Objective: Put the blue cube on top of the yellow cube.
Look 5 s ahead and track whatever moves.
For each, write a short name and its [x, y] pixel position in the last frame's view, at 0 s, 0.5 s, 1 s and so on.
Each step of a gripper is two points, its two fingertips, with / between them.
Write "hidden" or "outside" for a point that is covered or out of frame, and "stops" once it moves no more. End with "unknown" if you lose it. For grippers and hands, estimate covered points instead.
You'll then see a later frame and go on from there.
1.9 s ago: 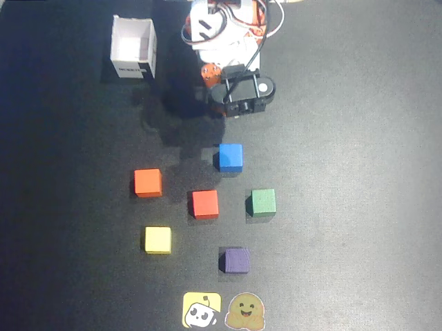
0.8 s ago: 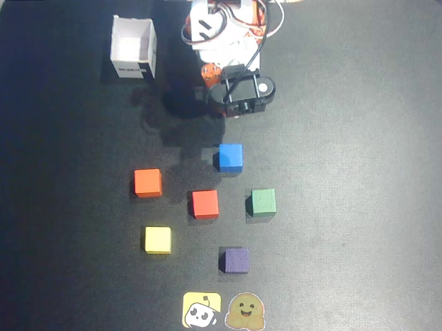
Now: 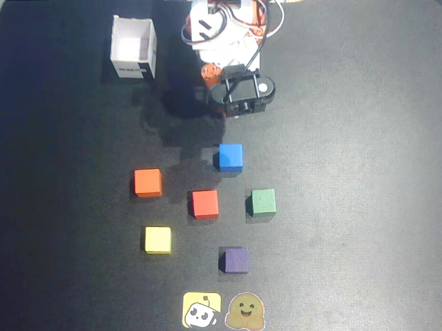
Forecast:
gripper: [232, 115]/[232, 115] [232, 115]/[232, 115] [232, 115]/[232, 115] [232, 115]/[232, 115] [232, 115]/[232, 115] [232, 116]/[227, 116] [237, 122]/[223, 122] [239, 145]/[221, 146] [241, 158]/[223, 159] [245, 158]/[221, 159] [245, 162]/[223, 161]

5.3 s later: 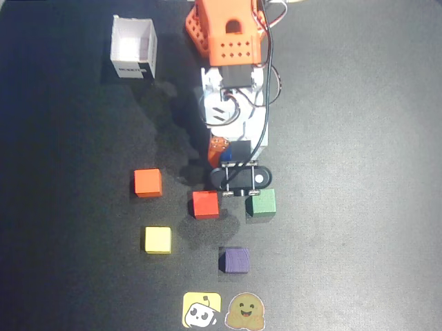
blue cube: [231, 158] [233, 159] [225, 161] [208, 170] hidden hidden hidden [154, 228] [154, 229] [155, 232] [155, 233]
gripper: [245, 164]/[226, 163] [246, 163]/[232, 162] [245, 171]/[231, 169] [223, 178]/[209, 174] [194, 192]/[179, 189] [183, 211]/[168, 208] [178, 226]/[163, 221] [168, 235]/[153, 230] [167, 240]/[153, 235] [166, 244]/[152, 239] [166, 245]/[150, 240]

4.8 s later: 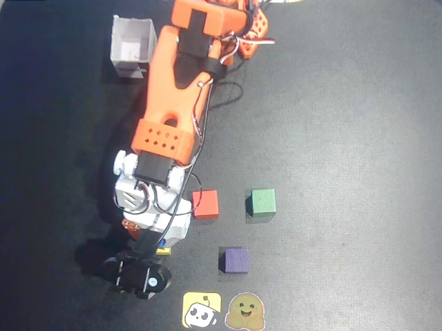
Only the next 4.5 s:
gripper: [166, 245]/[152, 240] [166, 245]/[146, 238] [166, 245]/[145, 238] [164, 246]/[143, 239] [169, 231]/[147, 225] [191, 189]/[190, 189] [217, 159]/[217, 159] [227, 133]/[226, 133] [233, 116]/[231, 116] [233, 116]/[231, 116]

